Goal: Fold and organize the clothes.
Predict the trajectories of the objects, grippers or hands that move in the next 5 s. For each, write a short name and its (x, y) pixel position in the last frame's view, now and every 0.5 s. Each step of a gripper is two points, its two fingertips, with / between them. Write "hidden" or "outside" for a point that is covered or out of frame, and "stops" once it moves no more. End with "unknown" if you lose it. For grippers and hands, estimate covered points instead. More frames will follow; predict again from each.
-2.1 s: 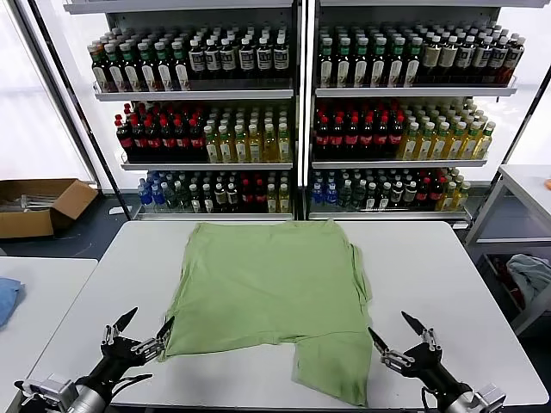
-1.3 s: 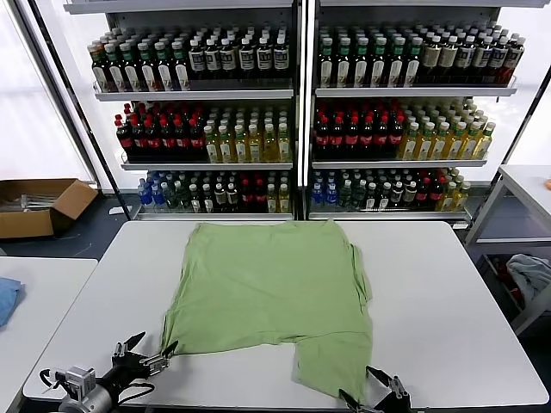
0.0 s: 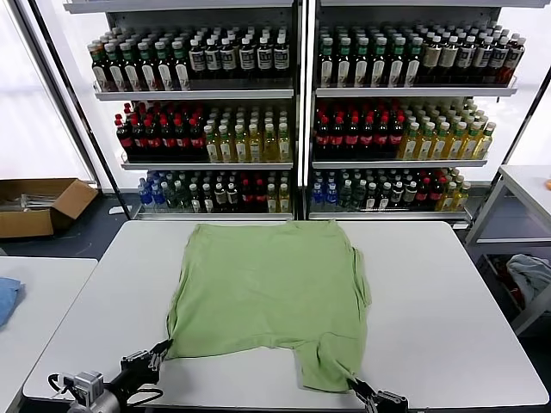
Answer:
green shirt: (274, 293) (273, 294) (271, 285) (270, 274) (269, 267) (268, 266) (268, 266) (268, 267) (269, 273) (271, 278) (272, 297)
robot's left gripper: (169, 339)/(171, 339) (163, 322)/(165, 323) (167, 299)/(169, 300) (178, 265)/(179, 265) (185, 260)/(187, 260) (161, 270)/(178, 272) (162, 291)/(190, 294) (172, 292)/(192, 294) (177, 295)/(181, 296) (174, 303)/(176, 303) (171, 329)/(173, 329)
robot's right gripper: (353, 376)/(351, 378) (353, 363)/(351, 364) (355, 303)/(352, 304) (344, 258)/(342, 259) (339, 247)/(333, 249) (362, 260)/(340, 268) (365, 293)/(338, 303) (353, 304)/(343, 307) (354, 307)/(352, 307) (357, 318)/(355, 319) (363, 353)/(361, 353)

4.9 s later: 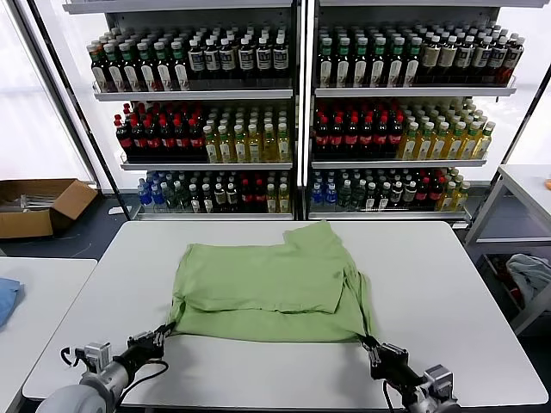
green shirt: (273, 291) (270, 320) (269, 327) (269, 327) (269, 327) (269, 327) (268, 327) (268, 328) (266, 328) (264, 328) (266, 337)
robot's left gripper: (173, 324)/(174, 324) (160, 357)/(162, 357) (136, 359)/(150, 362) (127, 318)/(158, 326) (153, 281)/(179, 287) (167, 270)/(191, 274) (175, 276)/(191, 280) (186, 278)/(188, 279) (184, 261)/(185, 262) (175, 266)/(176, 267) (169, 299)/(170, 300)
robot's right gripper: (362, 345)/(360, 345) (366, 376)/(364, 377) (387, 352)/(368, 359) (379, 275)/(352, 284) (350, 245)/(326, 252) (336, 251)/(315, 258) (327, 258)/(319, 261) (321, 257)/(320, 258) (326, 252)/(325, 252) (348, 273)/(346, 273) (364, 323)/(363, 323)

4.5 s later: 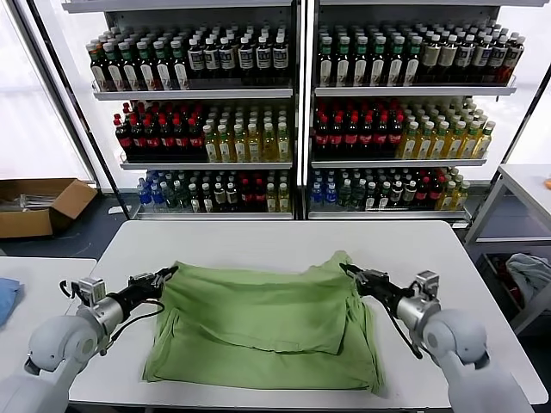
green shirt: (264, 328) (266, 337) (268, 346) (269, 350) (270, 350) (254, 348) (226, 345) (178, 336) (175, 332) (190, 337) (194, 338)
robot's left gripper: (175, 266)/(176, 267) (169, 299)/(170, 300) (146, 327)/(158, 332) (132, 324)/(166, 328) (141, 339)/(176, 335) (157, 348)/(174, 345) (149, 334)/(152, 334) (59, 290)/(62, 290) (106, 274)/(108, 274) (174, 297)/(176, 297) (219, 321)/(226, 320)
robot's right gripper: (348, 273)/(346, 273) (364, 323)/(363, 323) (404, 317)/(387, 321) (459, 309)/(423, 314) (473, 311)/(435, 315) (478, 309)/(439, 313) (479, 304)/(440, 306) (476, 301)/(437, 304) (472, 304)/(433, 307) (468, 310)/(430, 313) (465, 312)/(427, 314)

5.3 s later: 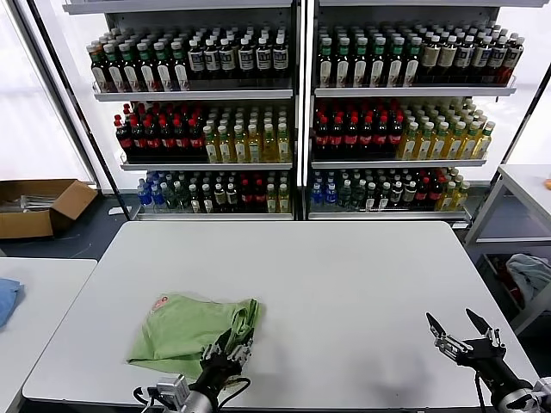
green shirt: (197, 338) (198, 339) (198, 339) (200, 340) (202, 340) (201, 340) (130, 328) (122, 325) (131, 324) (140, 322) (173, 326)
robot's left gripper: (232, 331)/(250, 331) (181, 320)/(215, 318) (128, 315)/(161, 310) (136, 318)/(168, 313) (155, 327)/(180, 324) (161, 327)/(168, 325) (96, 311)/(99, 310) outside/(2, 271) (30, 274)/(35, 274) (147, 290)/(151, 290) (219, 310)/(222, 310)
robot's right gripper: (466, 311)/(428, 313) (465, 310)/(427, 313) (463, 310)/(425, 314) (463, 309)/(424, 312) (464, 309)/(426, 312) (463, 308)/(425, 311) (463, 307)/(425, 310) (462, 309)/(424, 311) (462, 307)/(424, 309) (466, 309)/(427, 311) (451, 309)/(413, 313)

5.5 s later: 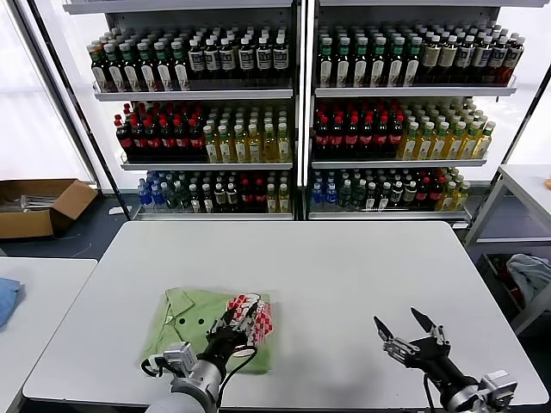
green shirt: (211, 330) (212, 330) (212, 331) (220, 331) (260, 327) (284, 325) stops
robot's left gripper: (236, 307)/(253, 305) (191, 291)/(223, 285) (169, 289)/(203, 280) (161, 288)/(196, 279) (163, 288)/(197, 278) (163, 291)/(197, 281) stops
robot's right gripper: (407, 311)/(372, 318) (321, 319)/(290, 328) (272, 329)/(247, 338) (256, 332)/(248, 335) (301, 322)/(298, 324) (350, 309)/(336, 314) (349, 290)/(318, 301) (332, 305)/(303, 313) (315, 291)/(285, 300) (315, 305)/(284, 314) (290, 298)/(259, 309)

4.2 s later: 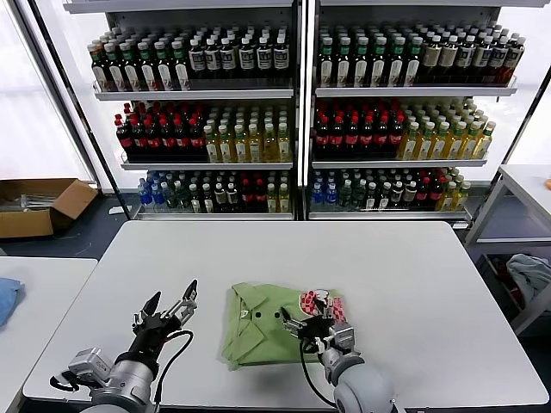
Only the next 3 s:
robot's left gripper: (161, 293)/(194, 282) (162, 292)/(196, 282) (159, 292)/(193, 281) (157, 288)/(191, 278) (151, 281)/(186, 274) (134, 281)/(171, 277) (108, 280)/(146, 277)
robot's right gripper: (313, 299)/(282, 308) (309, 299)/(277, 308) (286, 303)/(255, 315) (310, 279)/(278, 288) (385, 274)/(351, 278) (426, 285)/(390, 288) (448, 289)/(411, 291)

